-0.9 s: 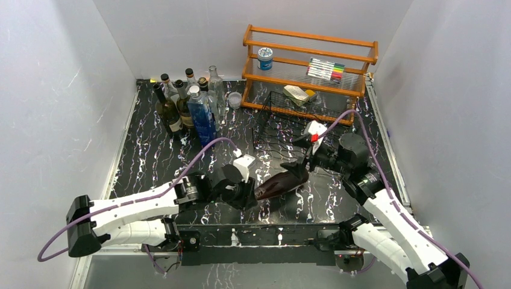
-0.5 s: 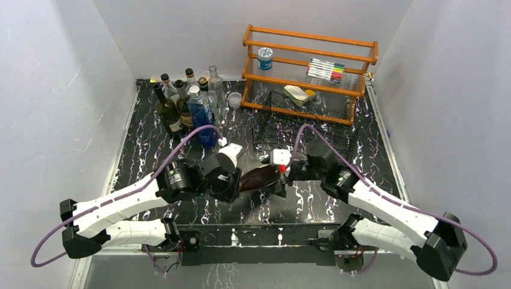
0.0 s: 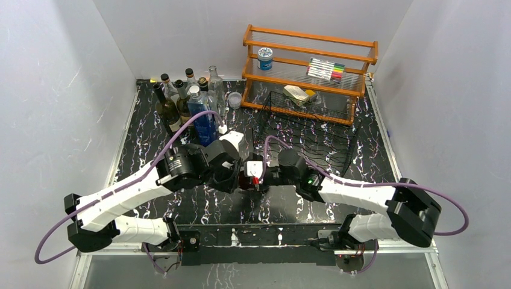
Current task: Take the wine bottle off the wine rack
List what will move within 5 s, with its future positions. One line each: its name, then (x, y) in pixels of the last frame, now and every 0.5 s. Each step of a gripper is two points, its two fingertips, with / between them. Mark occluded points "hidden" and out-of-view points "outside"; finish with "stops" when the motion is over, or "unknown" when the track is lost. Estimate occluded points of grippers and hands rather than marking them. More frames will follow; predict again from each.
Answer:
dark brown wine bottle: (249, 176) (252, 173) (255, 170) (253, 166) (223, 150) (199, 143) (181, 137) (182, 127) stops
robot's left gripper: (229, 181)/(236, 184) (229, 157)/(247, 163) (236, 144)/(250, 148) (240, 136)/(247, 138) (206, 118)/(214, 118) (174, 113)/(181, 113) (168, 103)/(175, 102) (169, 97)/(176, 96) (169, 95)/(179, 94) (156, 88)/(183, 84) (162, 60)/(189, 59)
robot's right gripper: (238, 190)/(238, 165) (236, 178)/(242, 159) (237, 170)/(246, 153) (238, 168)/(252, 149) (248, 160)/(265, 142) (256, 158)/(274, 142) (267, 150)/(287, 139) (276, 143)/(298, 134) (283, 140)/(306, 133) (296, 124)/(322, 122) (326, 97)/(355, 100)

